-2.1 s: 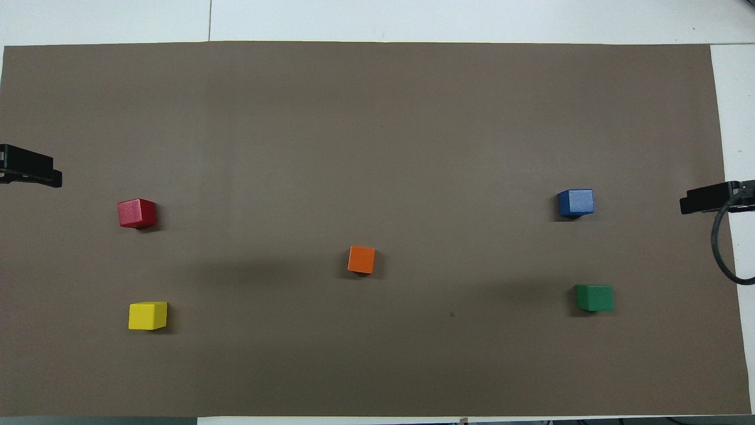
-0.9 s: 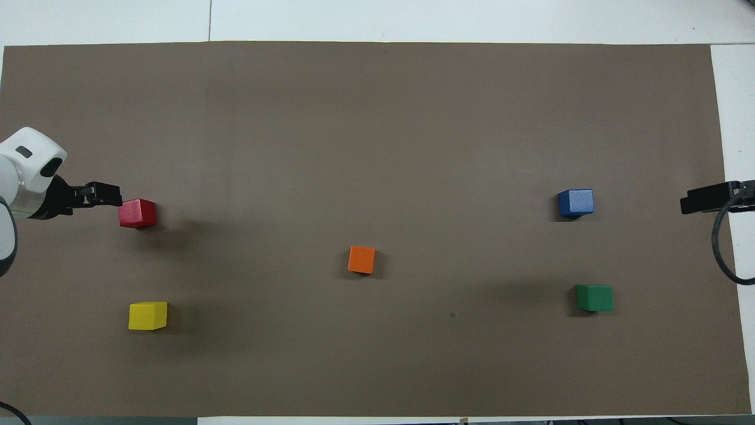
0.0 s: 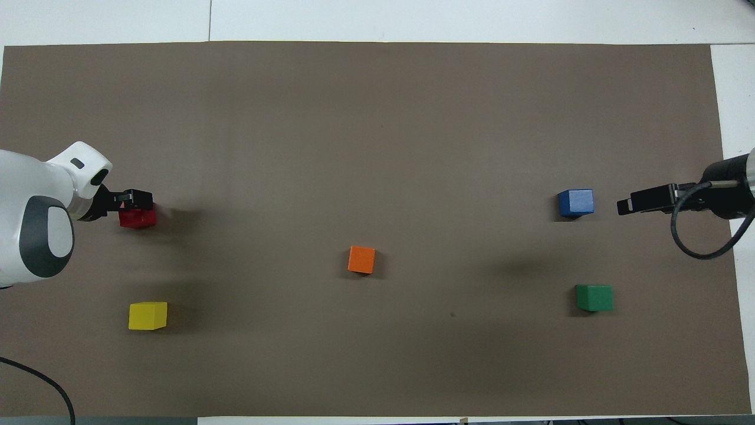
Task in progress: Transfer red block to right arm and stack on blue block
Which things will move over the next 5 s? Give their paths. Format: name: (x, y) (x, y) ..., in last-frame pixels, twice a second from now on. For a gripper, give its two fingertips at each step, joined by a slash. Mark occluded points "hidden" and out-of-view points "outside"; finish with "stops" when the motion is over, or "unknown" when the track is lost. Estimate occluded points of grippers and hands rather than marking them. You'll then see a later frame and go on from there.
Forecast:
red block: (137, 214) (136, 214) (158, 215) (284, 234) (363, 235) (381, 248) (384, 278) (389, 293) stops
robot's left gripper: (145, 202)/(102, 208) (144, 208)/(120, 211) (161, 192)/(137, 212) (290, 213)/(276, 251) (375, 217)/(374, 256) (382, 227)/(383, 265) (385, 257)/(385, 294) (387, 269)/(387, 306) (397, 273)/(397, 311) (395, 271)/(395, 308) (392, 264)/(393, 311)
robot's right gripper: (665, 206)/(622, 207) (587, 199)/(570, 197) (542, 205)/(549, 205) (500, 237)/(531, 246) (445, 267)/(487, 281) (413, 299)/(462, 309) (387, 290)/(439, 299) (385, 276)/(439, 288) (381, 271)/(434, 283) (378, 283)/(411, 290) (377, 283)/(410, 289)

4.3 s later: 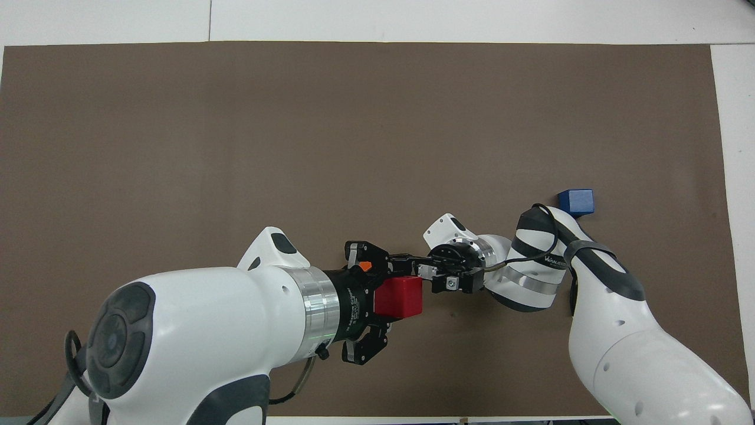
red block: (398, 297) (395, 295) (392, 290) (393, 269) (408, 245) (442, 233) (512, 247) (565, 251) (584, 244) (599, 215) (595, 211)
robot's left gripper: (397, 272)/(397, 309) (395, 271)/(395, 308) (336, 220)/(340, 284) (206, 179)/(192, 236) (127, 169)/(82, 205) (100, 174)/(39, 193) (110, 188)/(48, 199) (116, 191)/(54, 201) (116, 189)/(55, 200) (119, 182)/(58, 192) (132, 184)/(72, 193)
robot's right gripper: (377, 278)/(421, 288) (378, 283)/(411, 289) (377, 281)/(408, 288) (375, 273)/(406, 279) (389, 230)/(408, 233) (437, 229)/(435, 231) (521, 242)/(500, 248) (585, 240)/(560, 249) (612, 222)/(586, 229) (611, 209)/(585, 212) (607, 205)/(581, 209)

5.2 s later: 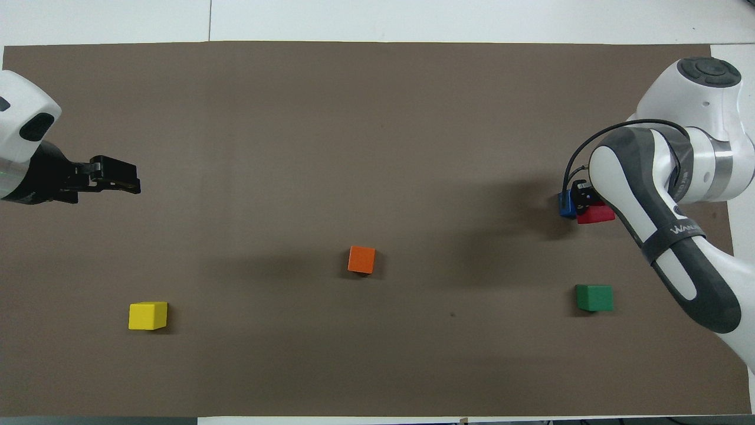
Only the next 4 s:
robot's right gripper: (606, 204)/(580, 208) (606, 202)/(581, 205) (601, 201)/(576, 203) (601, 201)/(576, 203) (605, 197)/(565, 200) (621, 185)/(578, 189) (708, 156)/(650, 173) outside/(694, 215) outside/(695, 216)

